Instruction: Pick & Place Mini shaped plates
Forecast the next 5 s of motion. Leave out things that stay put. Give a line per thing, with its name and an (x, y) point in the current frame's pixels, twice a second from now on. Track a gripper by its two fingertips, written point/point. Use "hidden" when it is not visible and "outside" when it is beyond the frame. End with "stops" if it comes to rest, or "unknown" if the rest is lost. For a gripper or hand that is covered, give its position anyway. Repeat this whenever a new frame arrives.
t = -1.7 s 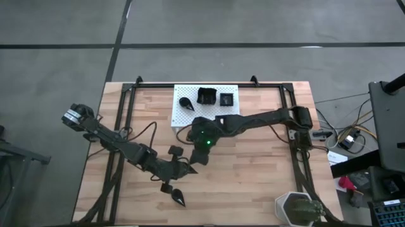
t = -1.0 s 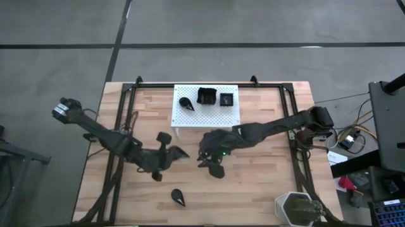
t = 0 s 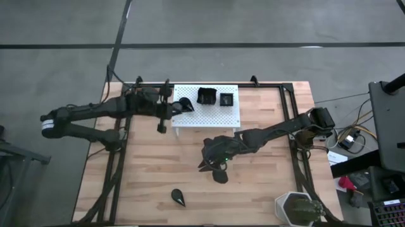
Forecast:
robot's left gripper: (181, 111)/(181, 111) (190, 107)/(190, 107) (184, 107)/(184, 107) (184, 105)/(184, 105) (184, 101)/(184, 104) (181, 111)/(181, 113) (184, 137)/(183, 140) (178, 171)/(178, 173) (162, 190)/(161, 192) stops
robot's right gripper: (200, 171)/(199, 168) (198, 171)/(197, 169) (198, 171)/(197, 169) (196, 171)/(196, 169) (196, 171)/(196, 169) (197, 171)/(197, 169) (197, 174)/(196, 172) (196, 179)/(196, 177) (187, 192)/(188, 191) (183, 196)/(186, 193) (181, 193)/(184, 190)

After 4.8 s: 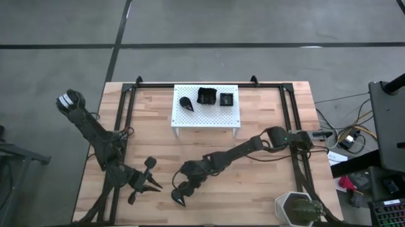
robot's right gripper: (181, 194)/(184, 191) (181, 193)/(184, 190) (181, 194)/(184, 191) (181, 197)/(184, 195) (184, 198)/(187, 196) (180, 196)/(182, 194) (182, 192)/(184, 190) (180, 197)/(182, 195) (179, 198)/(181, 196) (179, 200)/(181, 198) (177, 203)/(179, 202)

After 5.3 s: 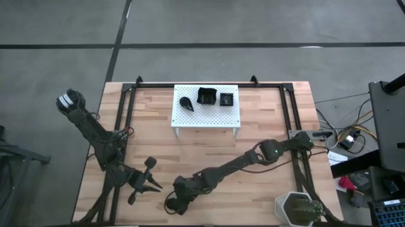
black teardrop mini plate: (173, 204) (179, 195) (182, 188) (179, 187) (176, 185) (174, 184) (174, 185) (175, 185) (179, 185) (189, 192) (194, 189)
robot's left gripper: (161, 190)/(160, 192) (163, 190)/(162, 192) (170, 193)/(169, 196) (175, 194)/(175, 197) (177, 192)/(175, 198) (178, 192)/(177, 196) (178, 190)/(177, 191) (177, 191)/(177, 191) (176, 190)/(176, 190) stops
robot's right gripper: (178, 203)/(178, 203) (188, 196)/(188, 196) (188, 186)/(188, 186) (186, 187)/(186, 187) (184, 184)/(184, 184) (183, 182)/(183, 182) (182, 184)/(182, 184) (182, 185)/(182, 184) (182, 189)/(184, 187) (190, 190)/(193, 185) (196, 184)/(197, 179)

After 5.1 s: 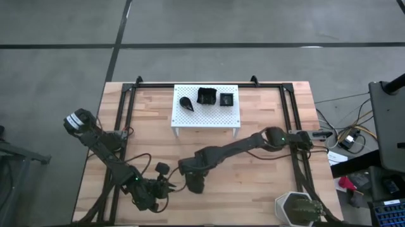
black teardrop mini plate: (194, 188) (190, 185) (191, 185) (191, 187) (188, 190) (186, 193) (185, 195) (184, 199) (184, 199) (183, 198) (177, 201)
robot's left gripper: (176, 188)/(175, 191) (175, 188)/(175, 191) (175, 188)/(175, 191) (175, 189)/(175, 192) (179, 193)/(178, 196) (179, 196)/(177, 199) (179, 196)/(178, 199) (179, 196)/(178, 199) (179, 197)/(178, 200) (179, 201)/(179, 202) (176, 204)/(176, 204)
robot's right gripper: (196, 182)/(198, 176) (192, 178)/(194, 173) (192, 178)/(194, 174) (193, 179)/(193, 179) (190, 184)/(190, 184) (187, 189)/(187, 189) (185, 190)/(185, 190) (186, 195)/(186, 195) (184, 196)/(184, 196) stops

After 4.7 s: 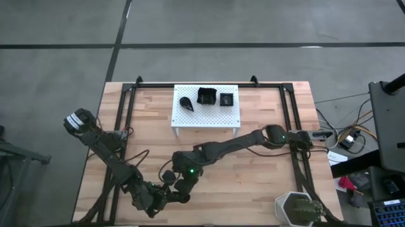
black teardrop mini plate: (183, 197) (172, 204) (162, 211) (152, 215) (144, 215) (143, 214) (144, 213) (145, 211) (146, 211) (149, 210) (150, 210)
robot's left gripper: (179, 201)/(179, 202) (174, 206)/(174, 206) (163, 213)/(163, 213) (143, 218)/(143, 218) (139, 220)/(139, 220) (139, 218)/(139, 218) (142, 216)/(142, 216) (143, 215)/(143, 215) (142, 215)/(142, 215) (143, 215)/(143, 215) (146, 214)/(146, 214)
robot's right gripper: (183, 195)/(183, 195) (184, 200)/(184, 197) (187, 208)/(184, 204) (182, 208)/(180, 204) (167, 202)/(165, 199) (162, 212)/(158, 206) stops

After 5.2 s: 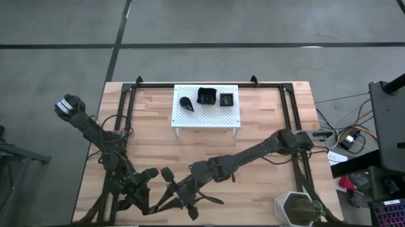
black teardrop mini plate: (150, 210) (150, 210) (154, 210) (154, 203) (164, 184) (174, 164) (184, 155) (188, 155) (187, 156) stops
robot's left gripper: (146, 214)/(146, 214) (147, 213)/(147, 213) (151, 208)/(149, 210) (152, 203)/(146, 210) (163, 181)/(158, 189) (164, 164)/(162, 172) (171, 164)/(170, 171) (183, 158)/(183, 165) (188, 159)/(187, 166) (189, 161)/(189, 164) (189, 163)/(189, 163)
robot's right gripper: (159, 212)/(157, 209) (158, 211)/(158, 210) (159, 212)/(159, 212) (160, 209)/(160, 209) (169, 182)/(169, 182) (176, 168)/(176, 168) (191, 162)/(191, 162) stops

